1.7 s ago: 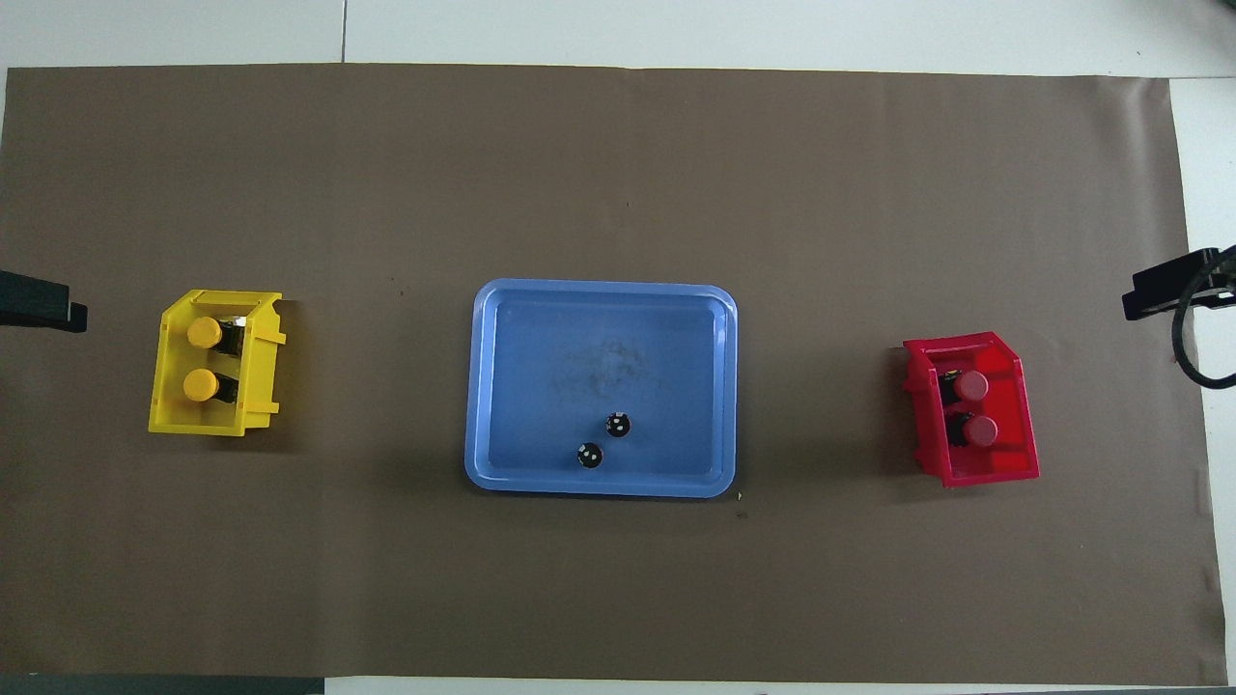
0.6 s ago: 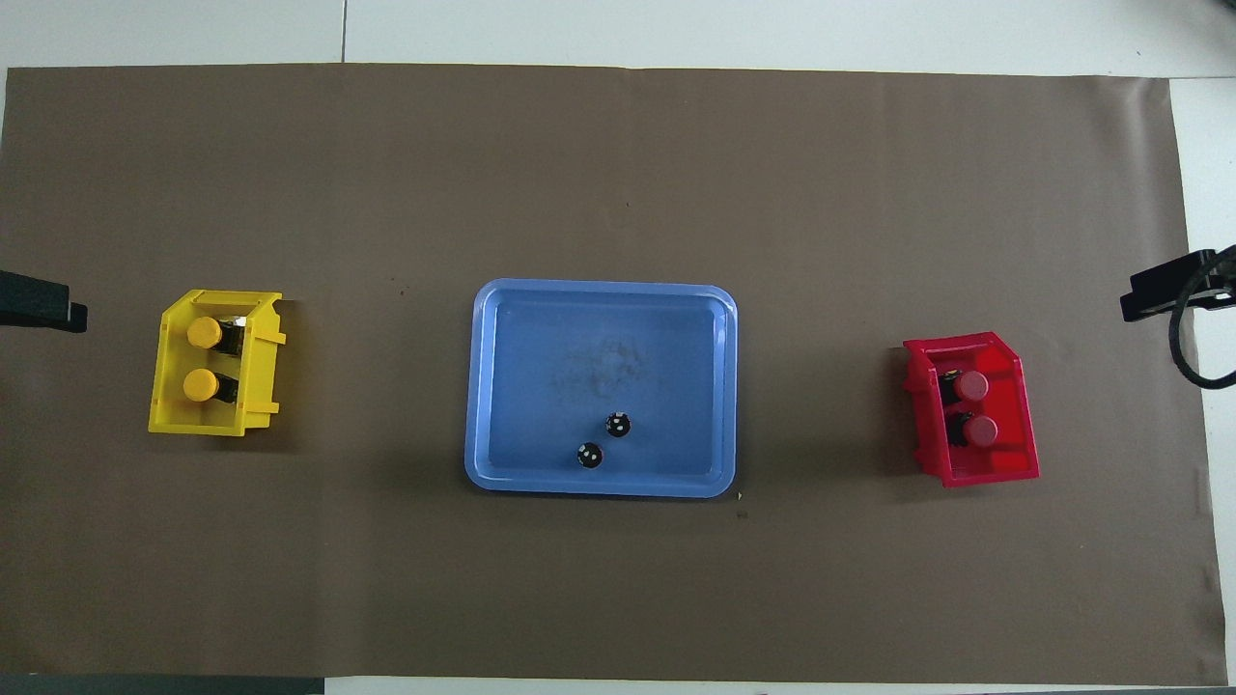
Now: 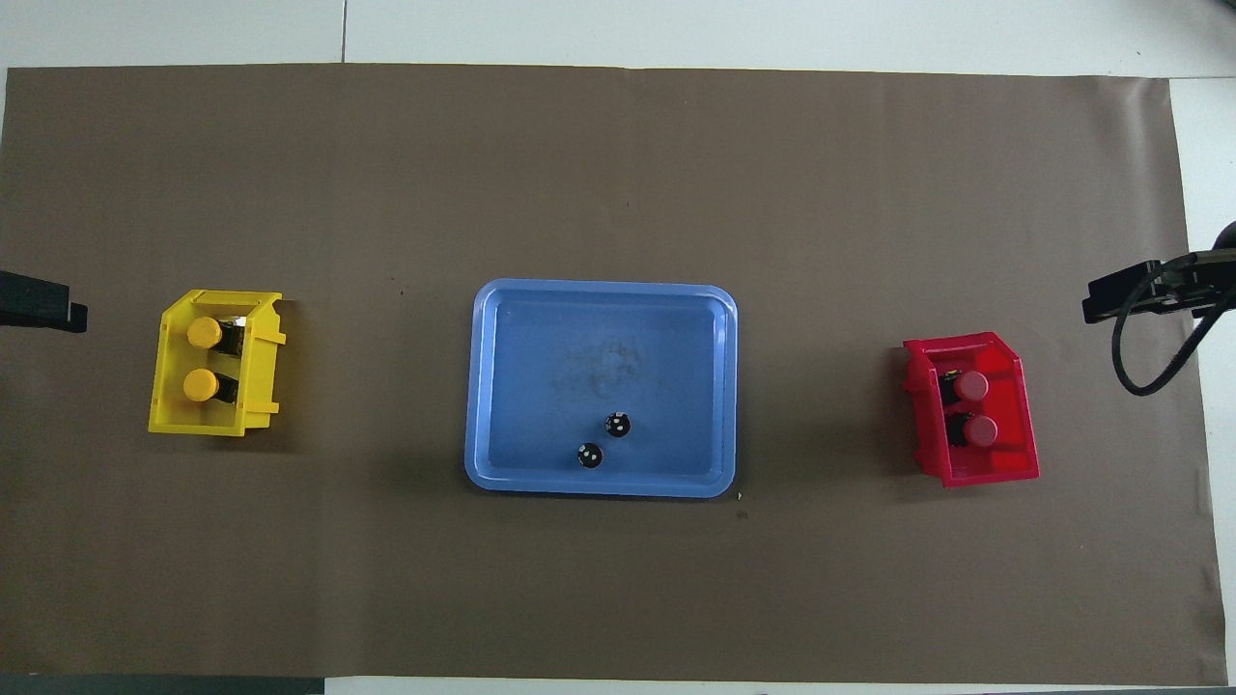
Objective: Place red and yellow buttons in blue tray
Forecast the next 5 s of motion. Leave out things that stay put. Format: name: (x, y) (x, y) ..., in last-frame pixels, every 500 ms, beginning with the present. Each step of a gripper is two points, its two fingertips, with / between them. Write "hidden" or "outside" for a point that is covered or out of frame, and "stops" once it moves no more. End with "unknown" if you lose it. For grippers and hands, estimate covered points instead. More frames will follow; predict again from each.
red push button: (966, 386) (966, 386) (966, 386) (966, 386) (965, 386) (964, 388) (968, 390) (980, 382) (995, 332) hidden hidden
robot's left gripper: (71, 317)/outside (71, 317)/outside (71, 317)/outside (71, 317)/outside (55, 321)/outside (105, 298)/(2, 301) (158, 317)/(73, 317) (184, 348)/(117, 350) (200, 369)/(142, 372) (215, 373)/(158, 378) (218, 375)/(166, 380)
robot's right gripper: (1199, 304)/(1096, 309) (1086, 326)/(1001, 333) (1023, 362)/(962, 367) (1008, 364)/(955, 369) (988, 360)/(938, 366) (993, 369)/(945, 376) (987, 374)/(955, 380) (994, 371)/(962, 376) (1002, 309)/(965, 317) (756, 292)/(718, 291) (649, 304)/(616, 300)

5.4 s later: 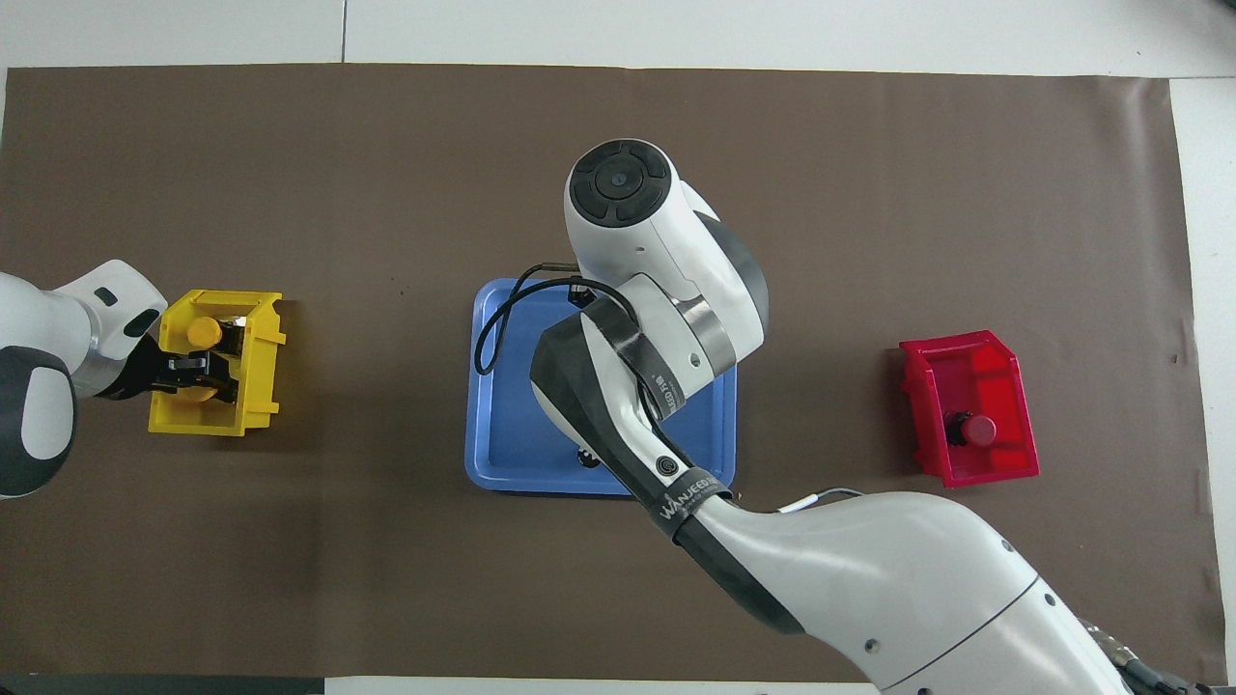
yellow push button: (209, 386) (208, 386) (196, 378) (367, 369) hidden hidden hidden hidden hidden (562, 328) (562, 328)
robot's left gripper: (219, 378)/(170, 382) (215, 379)/(181, 382) (180, 367)/(143, 370) (371, 352)/(332, 362) (529, 331)/(495, 341) (562, 311)/(532, 321) (579, 321)/(548, 331) (576, 320)/(546, 329) (581, 317)/(542, 330) (564, 287)/(491, 313) (359, 272)/(276, 288)
robot's right gripper: (653, 317)/(621, 314) (658, 333)/(627, 329) (660, 324)/(611, 319) (714, 273)/(656, 269) (934, 346)/(869, 352) (1024, 388)/(965, 400) (1012, 396)/(962, 405) (997, 405)/(951, 413) (1002, 410)/(957, 420) (1001, 417)/(957, 426) (995, 424)/(957, 432)

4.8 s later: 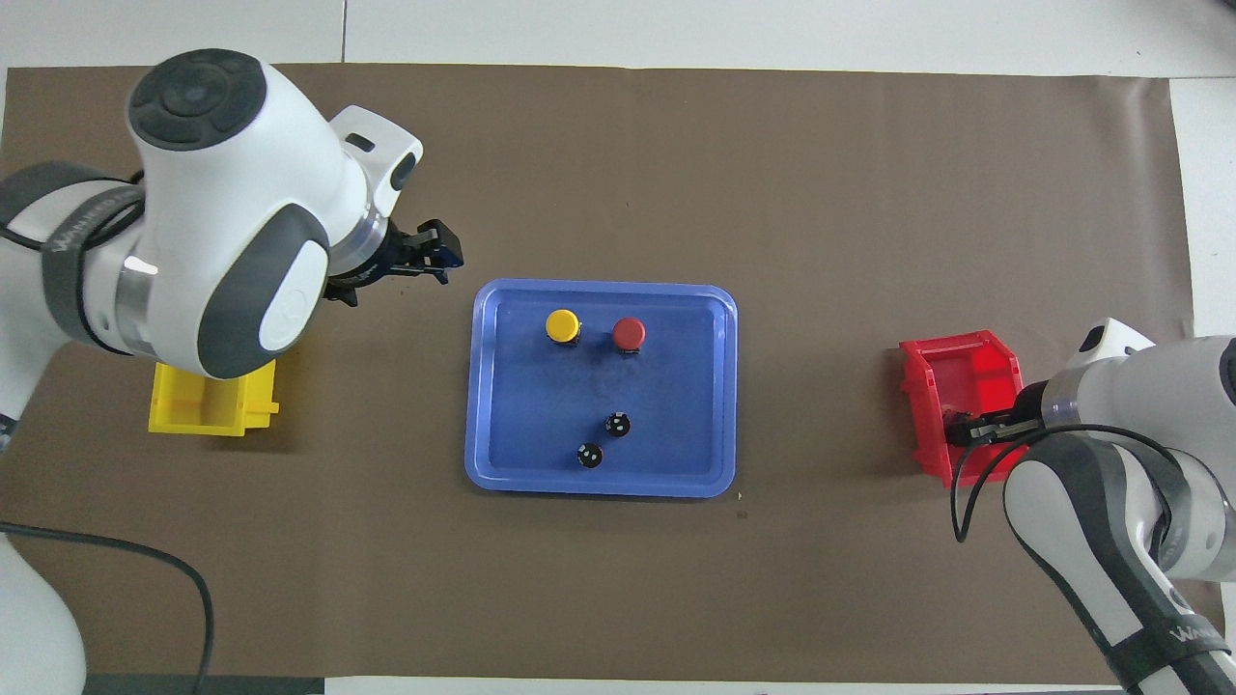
red push button: (973, 430) (974, 430) (983, 401) (837, 360) (718, 332) (694, 343) stops
yellow push button: hidden (214, 334) (214, 334) (214, 334) (214, 334) (214, 334) (208, 334) (260, 321) (397, 321) (508, 331) (520, 334)
robot's left gripper: (438, 272)/(356, 294) (267, 269)/(185, 279) (202, 273)/(133, 282) (214, 306)/(160, 313) (224, 319)/(171, 325) (231, 328)/(181, 334) (221, 324)/(191, 328) (215, 303)/(179, 309) (456, 306)/(422, 319) (515, 307)/(485, 319) (530, 320)/(501, 330)
robot's right gripper: (997, 423)/(956, 432) (990, 425)/(961, 432) (1023, 391)/(991, 399) (878, 323)/(841, 327) (749, 320)/(715, 322) (708, 338)/(676, 343) (707, 340)/(676, 345) (738, 312)/(664, 323) (933, 267)/(841, 263) (1174, 298)/(1064, 282) outside/(1203, 314)

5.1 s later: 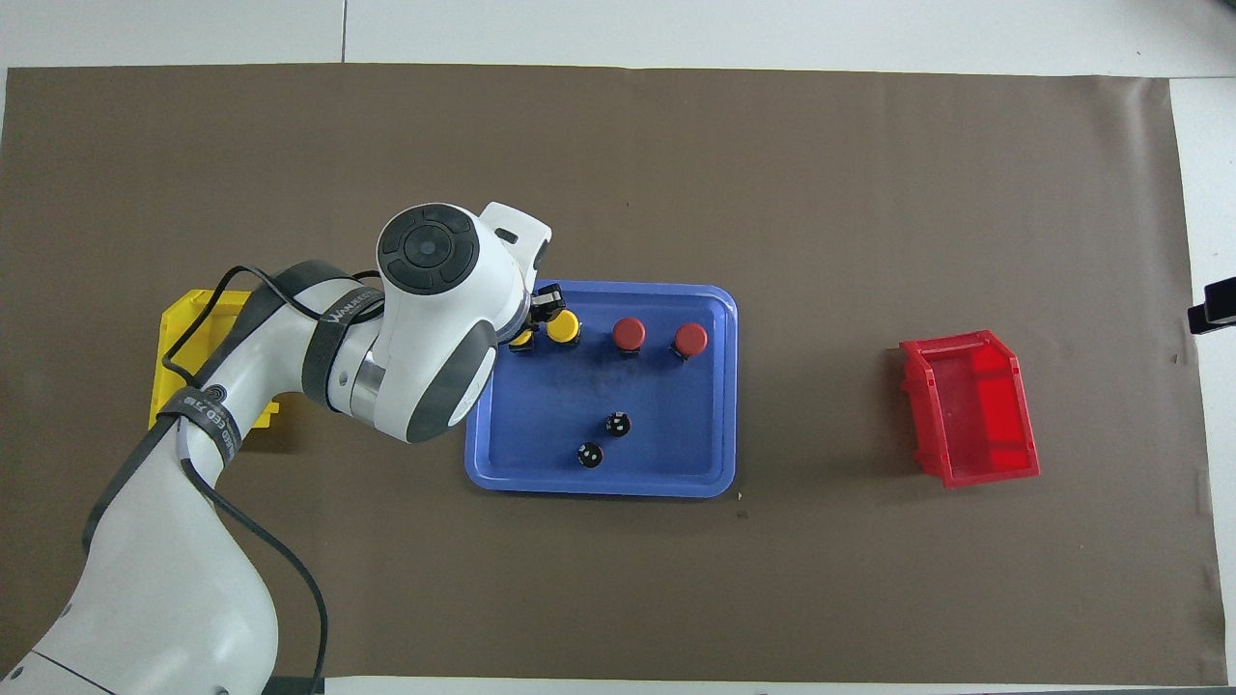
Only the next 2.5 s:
robot's left gripper: (529, 321)/(501, 331) (525, 318)/(496, 329) (526, 307)/(476, 326) (464, 303)/(392, 328) (295, 304)/(205, 321) (152, 324)/(53, 335)

